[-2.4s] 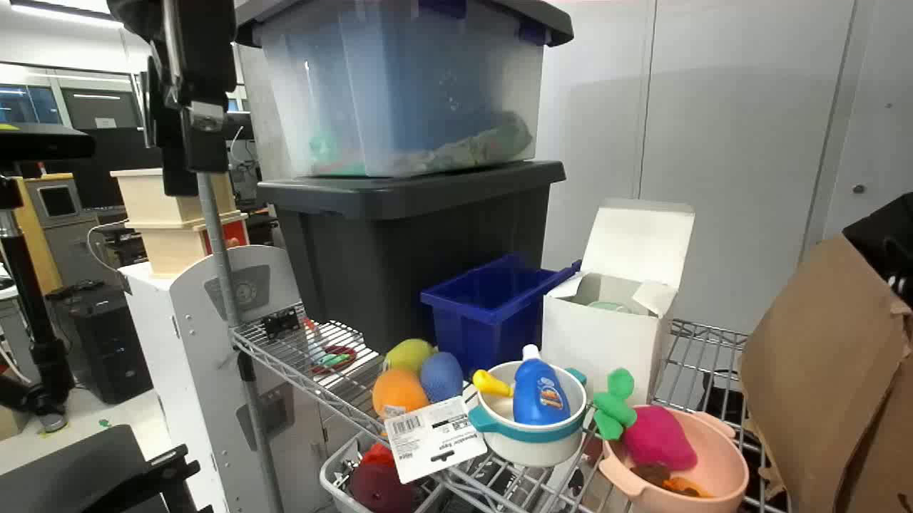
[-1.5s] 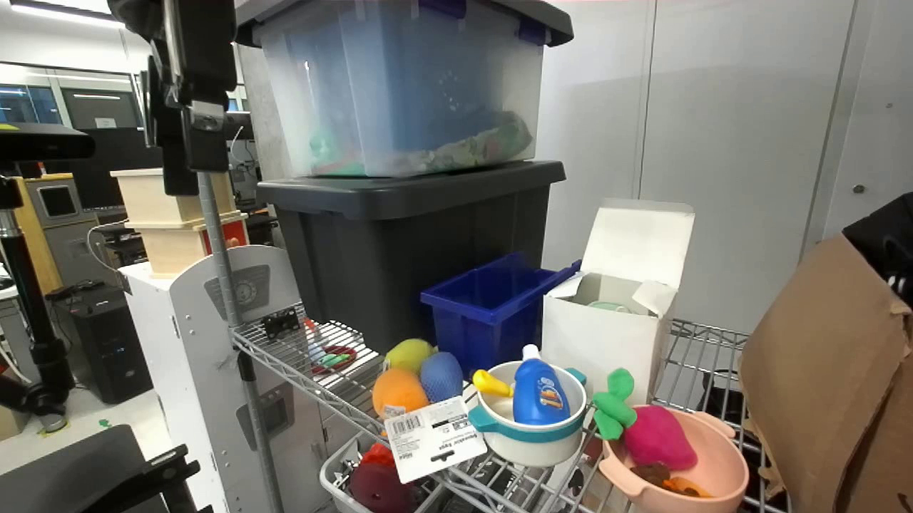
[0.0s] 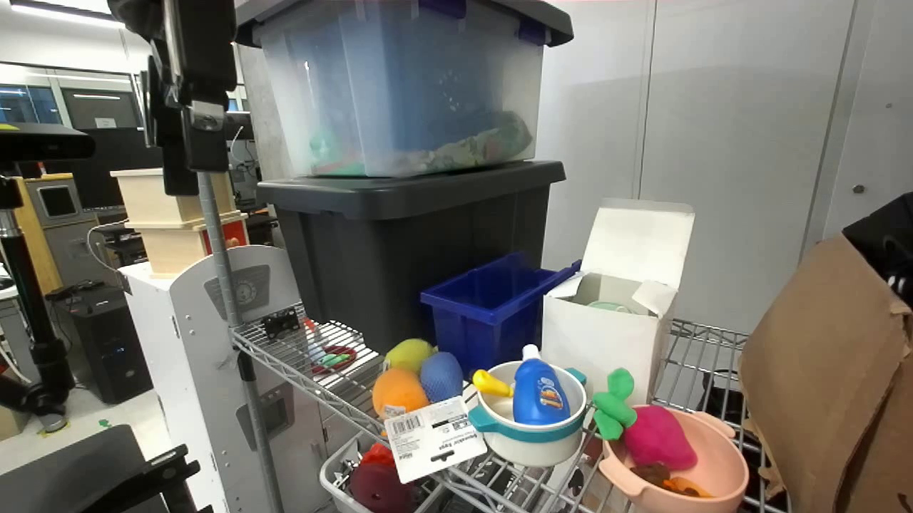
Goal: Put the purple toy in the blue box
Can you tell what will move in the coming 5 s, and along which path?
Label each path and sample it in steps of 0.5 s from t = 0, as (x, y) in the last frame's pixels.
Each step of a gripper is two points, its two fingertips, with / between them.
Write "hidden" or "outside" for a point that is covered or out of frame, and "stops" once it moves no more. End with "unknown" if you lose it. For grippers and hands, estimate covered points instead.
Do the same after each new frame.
gripper: (207, 173)/(183, 195) (207, 173)/(183, 195) (207, 173)/(183, 195) (207, 173)/(183, 195) (207, 173)/(183, 195) (208, 173)/(183, 195) (280, 178)/(248, 194) (393, 203)/(347, 210) (490, 230)/(428, 232) (558, 265)/(482, 260) (648, 301)/(557, 290)

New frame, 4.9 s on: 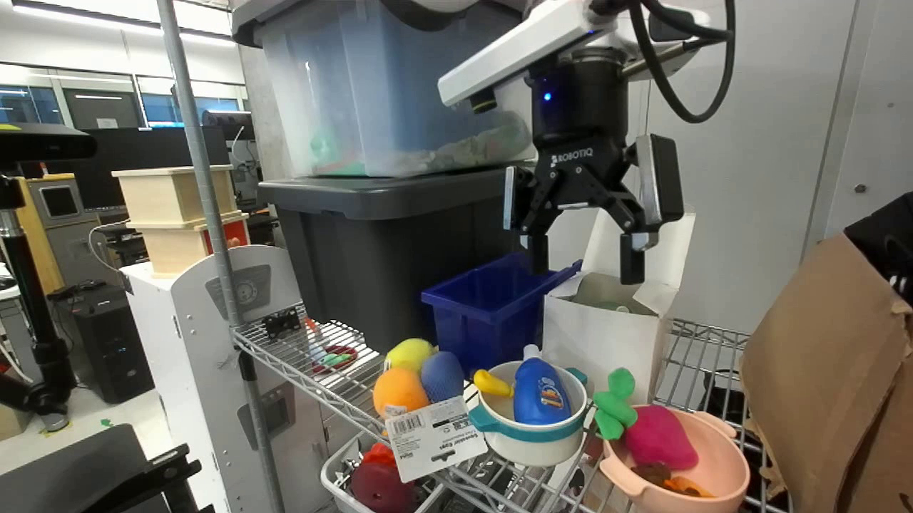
purple plush radish with green leaves: (645, 427) (645, 427) (645, 427) (645, 427) (645, 427) (656, 436) (666, 445) (669, 442) (663, 403) (645, 328) (595, 298)
pink toy pot: (673, 463) (673, 463) (673, 463) (673, 463) (675, 463) (685, 466) (695, 469) (698, 470) (695, 465) stops
gripper: (627, 284)/(540, 276) (689, 364)/(594, 342) (698, 416)/(606, 388) (680, 409)/(596, 386) (678, 418)/(595, 394) (665, 433)/(610, 416) (644, 430)/(636, 427) (646, 428)/(641, 426) (644, 388)/(640, 387) (628, 312)/(623, 311) (593, 282)/(589, 282)

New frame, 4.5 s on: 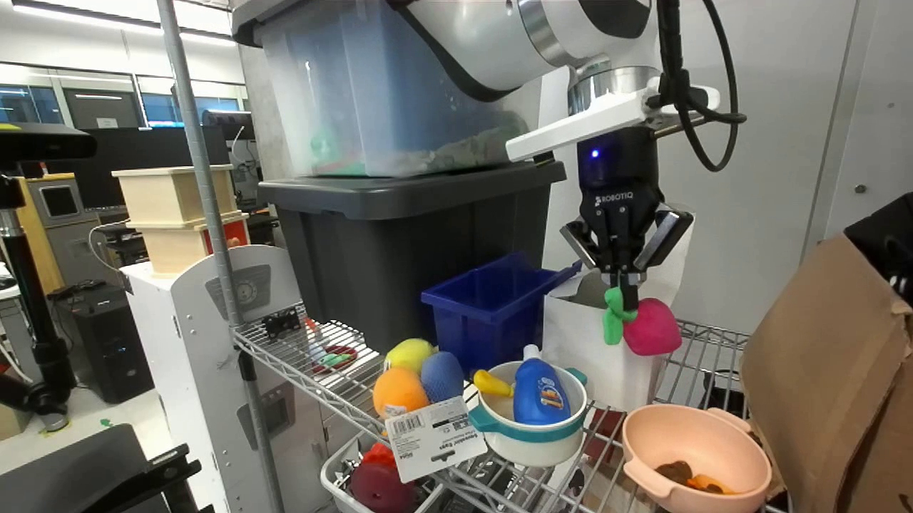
purple plush radish with green leaves: (643, 323) (591, 296) (537, 268) (475, 244) (466, 253) (501, 248) (508, 247) (480, 247) (475, 247) (471, 247) (484, 252)
gripper: (627, 309)/(622, 309) (590, 281)/(586, 281) (520, 251)/(516, 251) (459, 230)/(456, 230) (451, 240)/(448, 240) (496, 232)/(492, 232) (502, 234)/(498, 234) (468, 234)/(465, 233) (467, 235)/(464, 234) (457, 237)/(454, 237) (479, 231)/(475, 230)

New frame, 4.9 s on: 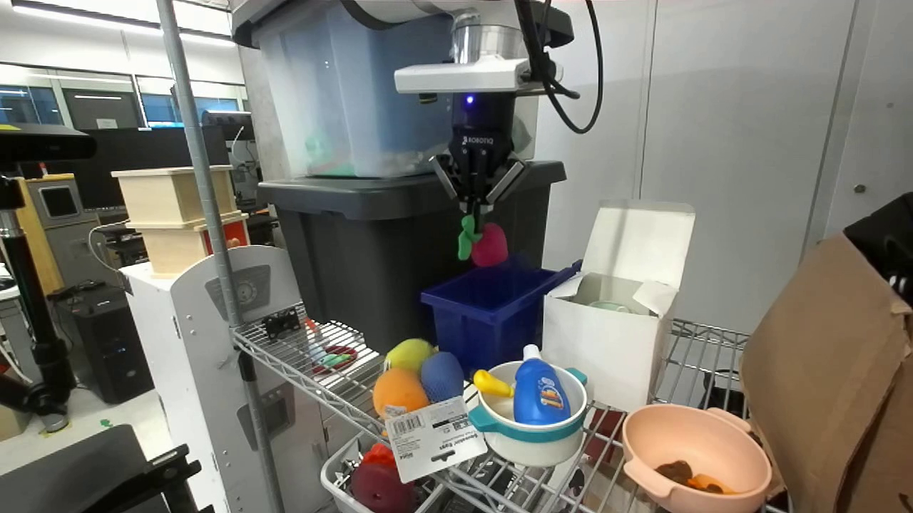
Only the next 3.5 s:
purple plush radish with green leaves: (484, 244) (484, 303) (482, 316) stops
gripper: (475, 232)/(472, 231) (510, 223)/(478, 220) (580, 207)/(516, 214) (580, 226)/(512, 233) (520, 206)/(452, 218) (394, 179)/(341, 199) (351, 86)/(311, 129) (346, 74)/(308, 122)

